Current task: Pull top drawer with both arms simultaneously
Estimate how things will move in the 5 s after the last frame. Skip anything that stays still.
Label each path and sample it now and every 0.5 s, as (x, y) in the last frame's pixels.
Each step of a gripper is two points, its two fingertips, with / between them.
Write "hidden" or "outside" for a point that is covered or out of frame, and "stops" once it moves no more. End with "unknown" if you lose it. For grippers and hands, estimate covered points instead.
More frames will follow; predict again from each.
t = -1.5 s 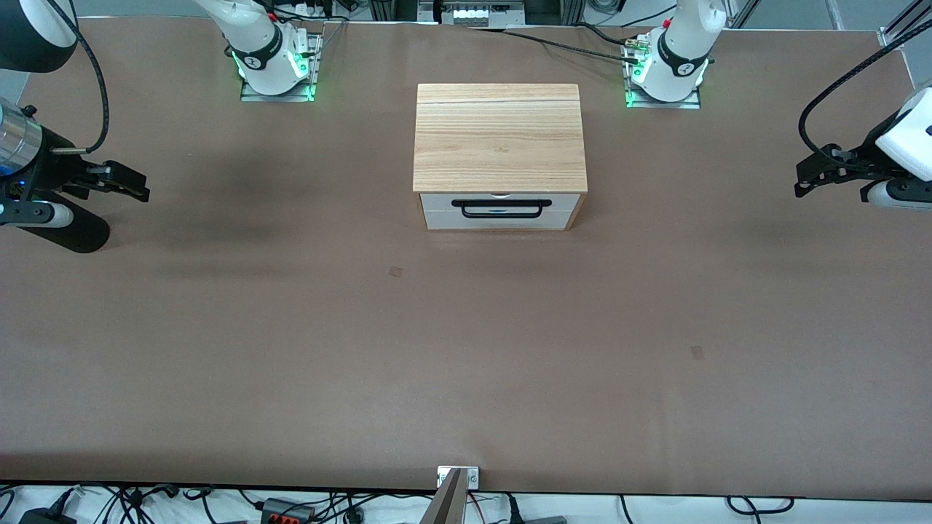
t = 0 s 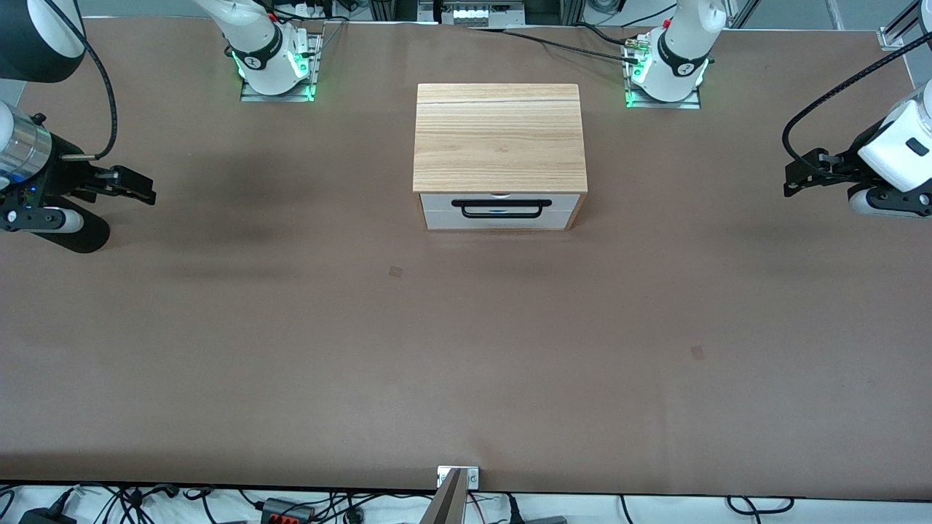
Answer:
robot's left gripper: (786, 192)/(845, 197) (731, 187)/(781, 196) (669, 195)/(702, 208) (639, 195)/(650, 215) (611, 214)/(608, 233) (584, 224)/(577, 238) (568, 224)/(561, 235) stops
robot's right gripper: (100, 198)/(153, 200) (118, 206)/(171, 206) (147, 216)/(198, 214) (208, 232)/(256, 224) (241, 249)/(288, 239) (298, 244)/(338, 238) (298, 244)/(338, 238) (306, 243)/(344, 238) (314, 247)/(351, 240) (314, 247)/(351, 240) (346, 260)/(378, 249)

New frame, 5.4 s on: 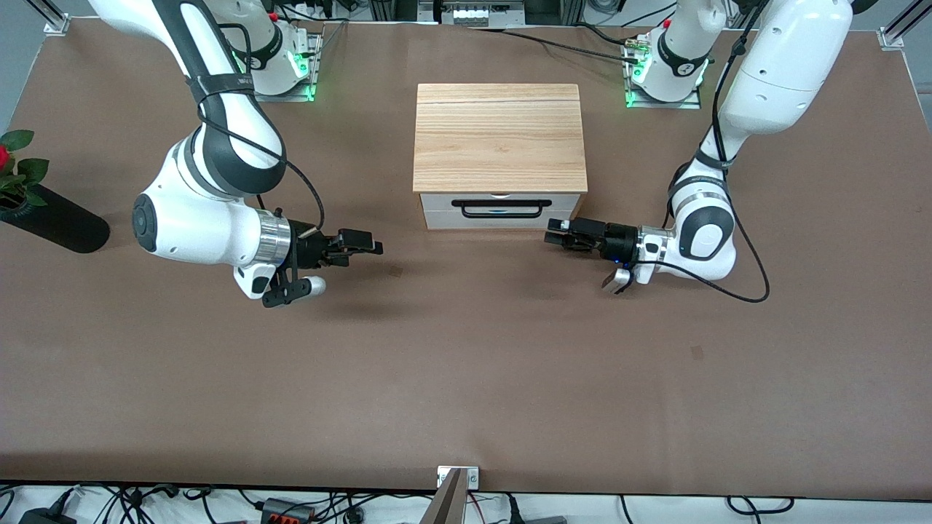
robot's left gripper: (547, 224)/(544, 237) (534, 212)/(530, 224) (529, 212)/(527, 218) stops
robot's right gripper: (348, 261)/(379, 250) (403, 260)/(433, 251) (404, 266)/(433, 257) (411, 256)/(436, 247) (430, 253)/(448, 240) (453, 248)/(471, 232) (463, 227)/(478, 211) (458, 237)/(466, 220) (470, 241)/(476, 224) (471, 228)/(476, 216) (475, 221)/(479, 211)

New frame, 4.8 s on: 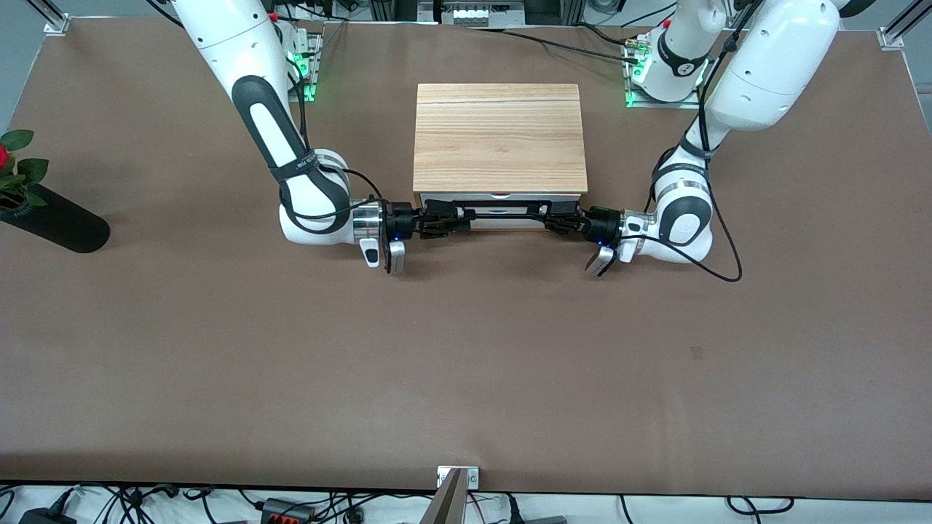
white-fronted wooden drawer with black handle: (501, 157) (501, 157) (501, 157) (501, 158) (501, 169) (501, 190) (501, 195) stops
robot's left gripper: (526, 210)/(525, 213) (526, 210)/(525, 213) (526, 210)/(525, 213) (526, 211)/(525, 214) (527, 223)/(526, 227) (530, 248)/(529, 251) (532, 253)/(530, 259) (542, 253)/(537, 265) (567, 263)/(566, 274) (605, 273)/(631, 283) (661, 279)/(702, 286)
robot's right gripper: (472, 225)/(477, 214) (476, 218)/(479, 211) (476, 215)/(478, 211) (476, 216)/(478, 212) (476, 230)/(478, 225) (478, 255)/(480, 250) (475, 261)/(477, 255) (462, 282)/(468, 264) (443, 298)/(454, 277) (421, 309)/(438, 296) (385, 311)/(405, 309)

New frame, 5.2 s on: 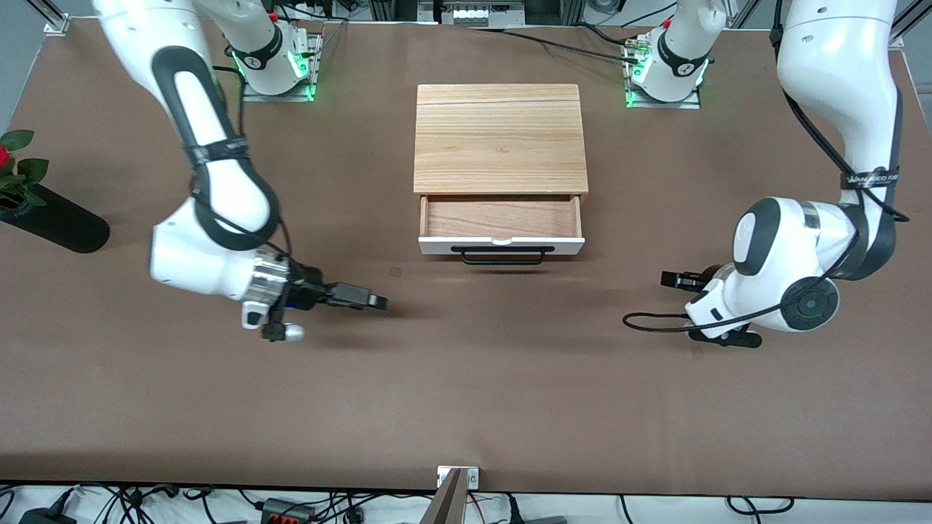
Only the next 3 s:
robot's left gripper: (668, 277)/(711, 282) (744, 259)/(796, 260) (753, 209)/(810, 215) (755, 185)/(815, 189) (765, 174)/(824, 181) stops
robot's right gripper: (360, 304)/(381, 304) (251, 281)/(282, 287) (148, 252)/(186, 263) (132, 252)/(177, 260) (80, 227)/(130, 233) (99, 200)/(148, 201) (93, 193)/(147, 192)

